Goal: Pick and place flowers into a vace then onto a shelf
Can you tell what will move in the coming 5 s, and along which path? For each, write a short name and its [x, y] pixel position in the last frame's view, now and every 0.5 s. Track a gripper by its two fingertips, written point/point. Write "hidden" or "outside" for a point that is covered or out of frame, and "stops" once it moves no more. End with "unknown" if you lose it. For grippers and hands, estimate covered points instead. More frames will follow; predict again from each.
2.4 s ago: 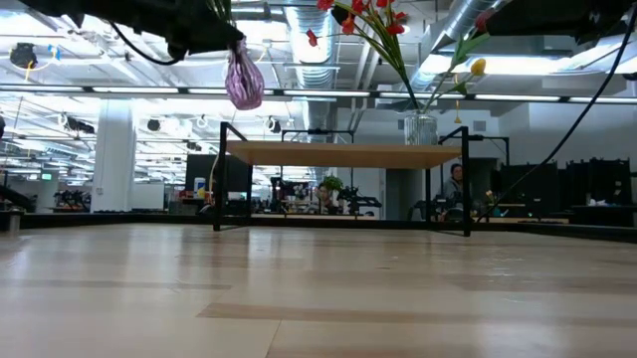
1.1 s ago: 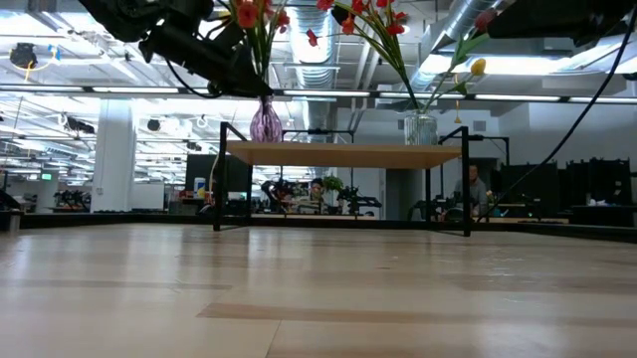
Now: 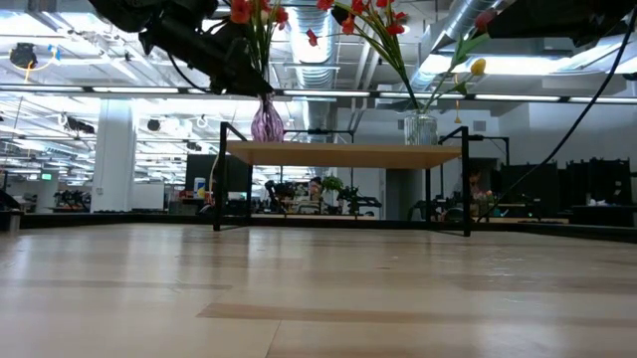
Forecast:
robot's left gripper: [266, 95]/[271, 91] [265, 95]/[269, 91] [261, 97]/[266, 96] [261, 97]/[266, 95] [258, 102]/[265, 98] [251, 100]/[258, 97] [240, 90]/[247, 86] [212, 78]/[218, 66] [199, 64]/[191, 36] [186, 76]/[173, 47] [185, 98]/[172, 76]
robot's right gripper: [490, 29]/[490, 33] [490, 30]/[491, 34] [490, 30]/[490, 33] [491, 30]/[491, 34] [491, 30]/[491, 34] [491, 30]/[491, 34] [491, 30]/[491, 34] [491, 30]/[491, 34] outside/[500, 3] [512, 42]/[507, 47] [501, 93]/[497, 97]

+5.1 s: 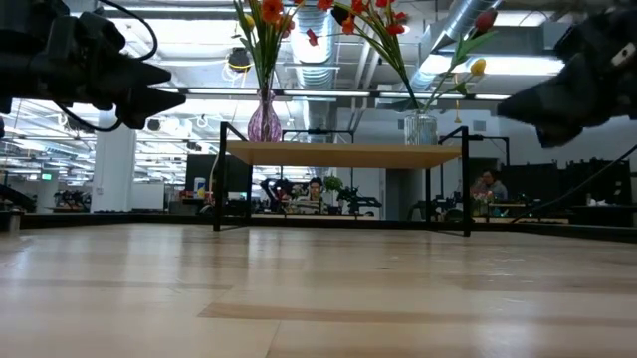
robot's left gripper: [185, 100]/[172, 79] [184, 109]/[170, 90] [179, 131]/[167, 115] stops
robot's right gripper: [500, 106]/[497, 110] [503, 133]/[501, 139] [508, 152]/[506, 155] stops

